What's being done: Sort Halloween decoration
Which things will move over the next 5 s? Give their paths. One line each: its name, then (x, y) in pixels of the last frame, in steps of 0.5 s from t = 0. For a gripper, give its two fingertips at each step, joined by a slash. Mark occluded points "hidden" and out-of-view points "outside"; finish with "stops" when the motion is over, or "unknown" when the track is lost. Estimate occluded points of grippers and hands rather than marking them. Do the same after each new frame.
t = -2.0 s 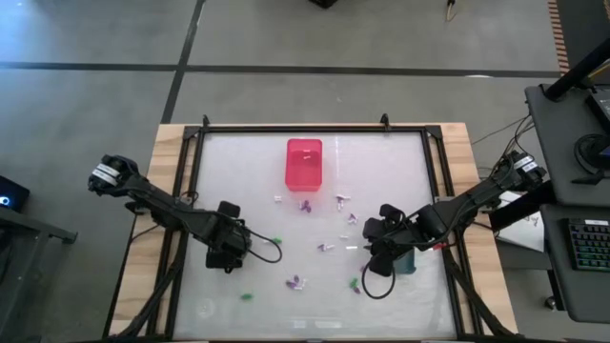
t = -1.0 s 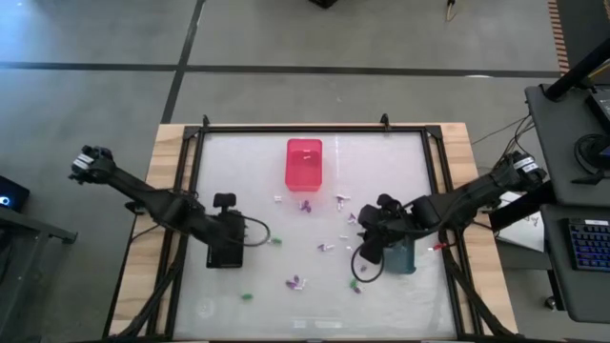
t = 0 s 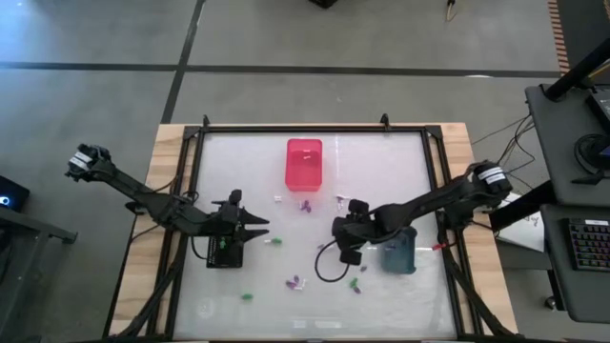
robot's left gripper: (269, 224)/(269, 230) (269, 223)/(269, 230) (269, 223)/(269, 230) (269, 223)/(269, 230) (269, 223)/(269, 230) (269, 220)/(269, 226) (269, 219)/(270, 226) (269, 219)/(270, 226) (269, 217)/(270, 224) (271, 217)/(272, 222) (279, 214)/(280, 219)
robot's right gripper: (341, 237)/(342, 229) (343, 240)/(344, 233) (343, 239)/(344, 237) (334, 230)/(334, 230) (315, 183)/(315, 182) (307, 156)/(307, 156) (305, 163)/(305, 163) (305, 164)/(305, 162) (308, 167)/(310, 159) (321, 188)/(322, 181) (331, 224)/(331, 217)

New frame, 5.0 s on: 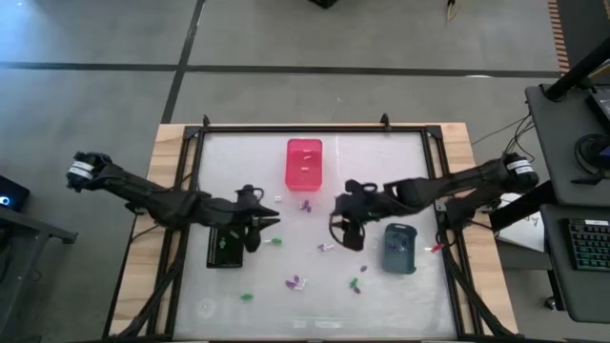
robot's left gripper: (279, 214)/(280, 219) (278, 207)/(279, 211) (278, 200)/(278, 204) stops
robot's right gripper: (331, 224)/(331, 217) (335, 238)/(336, 230) stops

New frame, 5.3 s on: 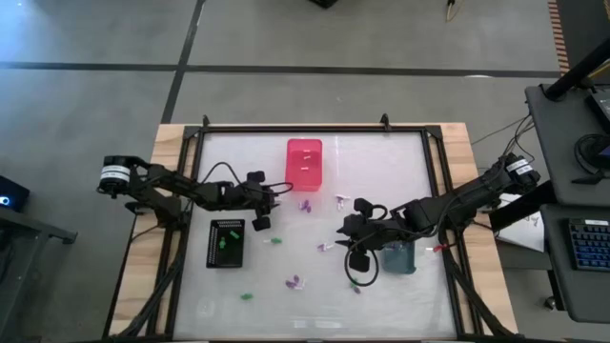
white miniature bone: (277, 197) (277, 197) (277, 197) hidden hidden hidden hidden hidden (232, 137) stops
white miniature bone: (277, 200) (277, 200) (277, 200) hidden hidden hidden hidden hidden (288, 188) (303, 169) hidden
robot's left gripper: (278, 197)/(279, 204) (280, 196)/(281, 203) (278, 199)/(278, 205) (278, 198)/(278, 202) (277, 197)/(278, 202) (279, 199)/(280, 204) (280, 200)/(281, 203) (281, 201)/(281, 201) (286, 188)/(286, 188) (301, 169)/(301, 169) (304, 160)/(305, 162)

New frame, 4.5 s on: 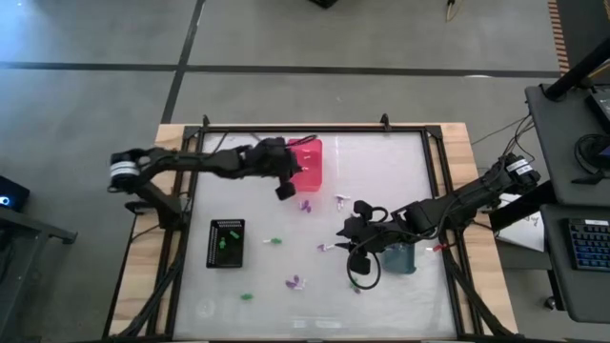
robot's left gripper: (301, 169)/(301, 169) (304, 160)/(305, 162) (292, 157)/(293, 161) (249, 131)/(251, 133) (231, 133)/(234, 134) (228, 136)/(232, 139) (228, 136)/(233, 140) (229, 138)/(233, 142) (232, 140)/(233, 141) (241, 140)/(241, 140) (254, 153)/(254, 153)

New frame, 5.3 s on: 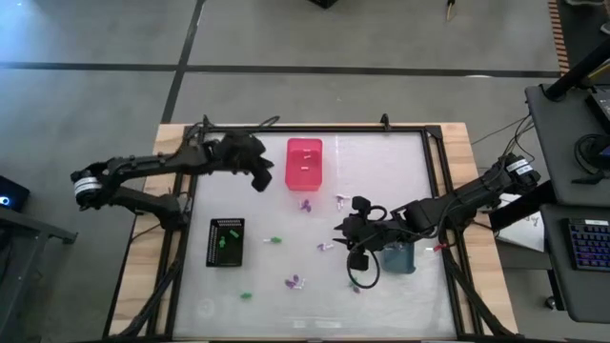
white miniature bone: hidden (302, 166) (306, 163) (306, 152) stops
robot's left gripper: (273, 165)/(273, 165) (298, 167)/(298, 168) (299, 165)/(299, 165) (302, 177)/(302, 177) (295, 193)/(295, 193) (275, 193)/(275, 193) (273, 194)/(273, 194) (273, 192)/(273, 192) (273, 193)/(273, 193) (273, 193)/(273, 193) (278, 198)/(278, 198)
robot's right gripper: (334, 238)/(335, 230) (333, 239)/(334, 230) (333, 239)/(334, 230) (332, 233)/(334, 226) (345, 213)/(349, 207) (347, 212)/(352, 207) (351, 214)/(355, 210) (350, 216)/(354, 212) (348, 214)/(349, 214) (346, 212)/(346, 212) (345, 225)/(345, 225)

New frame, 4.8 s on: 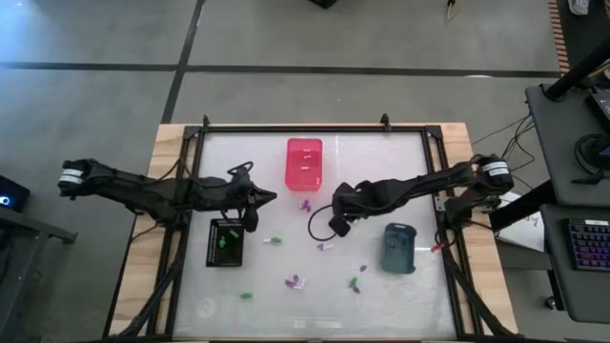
robot's left gripper: (277, 195)/(277, 195) (279, 198)/(279, 198) (279, 198)/(279, 198) (279, 199)/(279, 199) (279, 200)/(279, 200) (280, 213)/(280, 213) (280, 231)/(280, 231) (276, 236)/(276, 240) (276, 236)/(276, 243) (276, 239)/(276, 241) (283, 238)/(282, 240)
robot's right gripper: (342, 210)/(342, 210) (372, 247)/(372, 247) (396, 242)/(396, 242) (392, 242)/(395, 238) (386, 244)/(391, 237) (367, 247)/(371, 240) (364, 245)/(368, 238) (364, 244)/(367, 236) stops

